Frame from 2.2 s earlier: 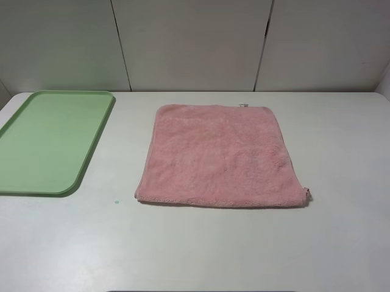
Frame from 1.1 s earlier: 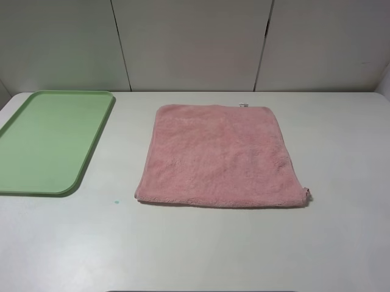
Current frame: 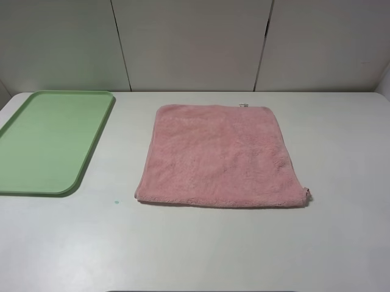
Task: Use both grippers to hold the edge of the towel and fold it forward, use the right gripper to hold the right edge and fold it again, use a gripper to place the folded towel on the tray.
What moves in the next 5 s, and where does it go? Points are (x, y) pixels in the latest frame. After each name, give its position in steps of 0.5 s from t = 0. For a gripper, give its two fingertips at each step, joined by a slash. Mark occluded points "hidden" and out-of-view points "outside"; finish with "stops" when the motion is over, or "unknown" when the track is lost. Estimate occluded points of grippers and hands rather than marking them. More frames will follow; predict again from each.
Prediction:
left gripper: outside outside outside outside outside outside outside (110, 157)/(102, 210) (130, 161)/(118, 212) (148, 163)/(133, 211) (158, 165)/(143, 211)
right gripper: outside outside (389, 149)/(387, 204) (378, 141)/(369, 196) (366, 133)/(352, 187) (355, 126)/(337, 180) (348, 124)/(332, 176) (342, 122)/(328, 173) (342, 121)/(327, 172) stops

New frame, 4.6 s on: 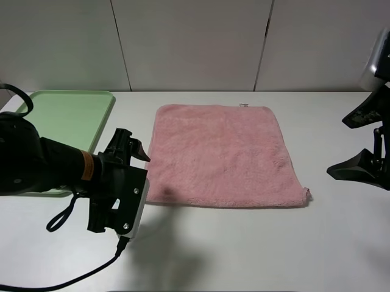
left gripper: (151, 161)/(136, 209) (159, 166)/(145, 211) (161, 168)/(148, 211) (153, 165)/(143, 207) (145, 181)/(141, 200) (143, 187)/(140, 198) (149, 192)/(147, 198) (154, 194)/(153, 198) stops
right gripper: (342, 120)/(327, 171) (342, 119)/(327, 170) (342, 119)/(327, 169) (342, 118)/(327, 169) (342, 118)/(327, 169) (342, 118)/(326, 168) (342, 117)/(326, 167) (343, 116)/(326, 166) (342, 117)/(326, 167) (338, 135)/(323, 185) (332, 143)/(316, 191)

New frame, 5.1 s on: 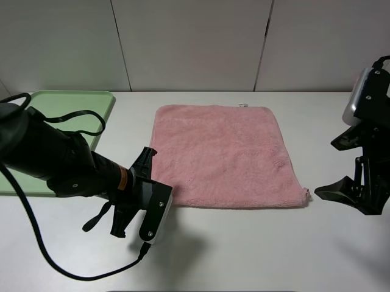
right gripper: (331, 144)/(314, 192) (318, 160)/(303, 201) (306, 173)/(294, 213) (285, 182)/(277, 224) (285, 179)/(277, 220) (285, 181)/(279, 217) (285, 180)/(280, 214) (284, 179)/(282, 212) (282, 180)/(281, 207) (281, 184)/(279, 197) (282, 186)/(279, 194)

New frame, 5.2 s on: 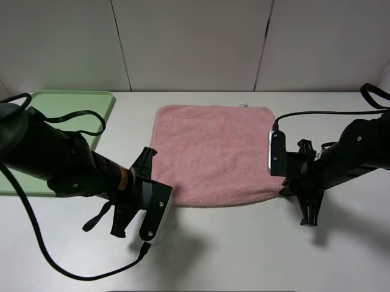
pink towel: (217, 157) (219, 157) (221, 158) (223, 159) (228, 166) (230, 172) (229, 174) (225, 181) (219, 182) (216, 182) (215, 179)
left gripper: (155, 195)/(154, 199) (152, 191)/(151, 194) (147, 184)/(146, 188) (142, 176)/(141, 181) (140, 178)/(140, 182) (141, 183)/(141, 187) (137, 175)/(137, 179) (136, 170)/(136, 174) (141, 158)/(140, 162) (149, 151)/(148, 155) (154, 148)/(153, 151)
right gripper: (282, 186)/(279, 193) (287, 187)/(284, 193) (295, 183)/(293, 189) (305, 177)/(303, 184) (318, 176)/(315, 181) (325, 180)/(323, 186) (321, 182)/(318, 188) (304, 180)/(301, 186) (292, 173)/(289, 179) (287, 163)/(285, 168) (283, 158)/(280, 163)

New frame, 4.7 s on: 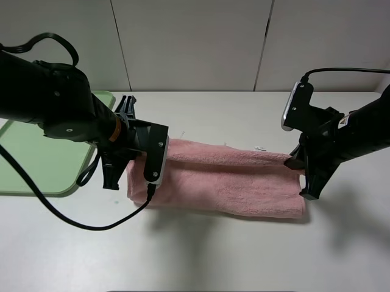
left gripper: (152, 150)/(151, 154) (155, 146)/(155, 150) (154, 142)/(154, 146) (153, 136)/(151, 149) (152, 128)/(147, 160) (153, 126)/(147, 162) (145, 120)/(142, 157) (122, 101)/(124, 142) (89, 81)/(100, 132) (37, 75)/(62, 136) outside
right gripper: (286, 159)/(283, 164) (282, 158)/(279, 162) (281, 155)/(278, 159) (283, 148)/(277, 157) (288, 136)/(273, 158) (289, 134)/(272, 158) stops

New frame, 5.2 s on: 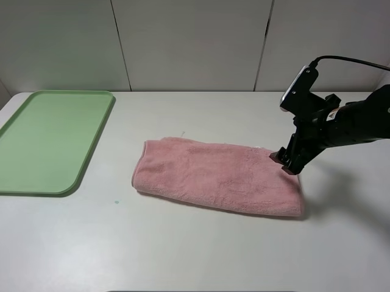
pink towel: (219, 177) (219, 177) (219, 177) (219, 177) (219, 177) (220, 177) (220, 178) (224, 178) (229, 178) (230, 179) (233, 182)
right gripper: (289, 132)/(269, 156) (289, 132)/(269, 156) (289, 131)/(269, 154) (287, 145)/(266, 146) (286, 158)/(265, 144) (287, 171)/(269, 158) (289, 184)/(272, 173) (282, 185)/(270, 177) (273, 181)/(267, 176) (273, 181)/(269, 176) (279, 182)/(274, 179)

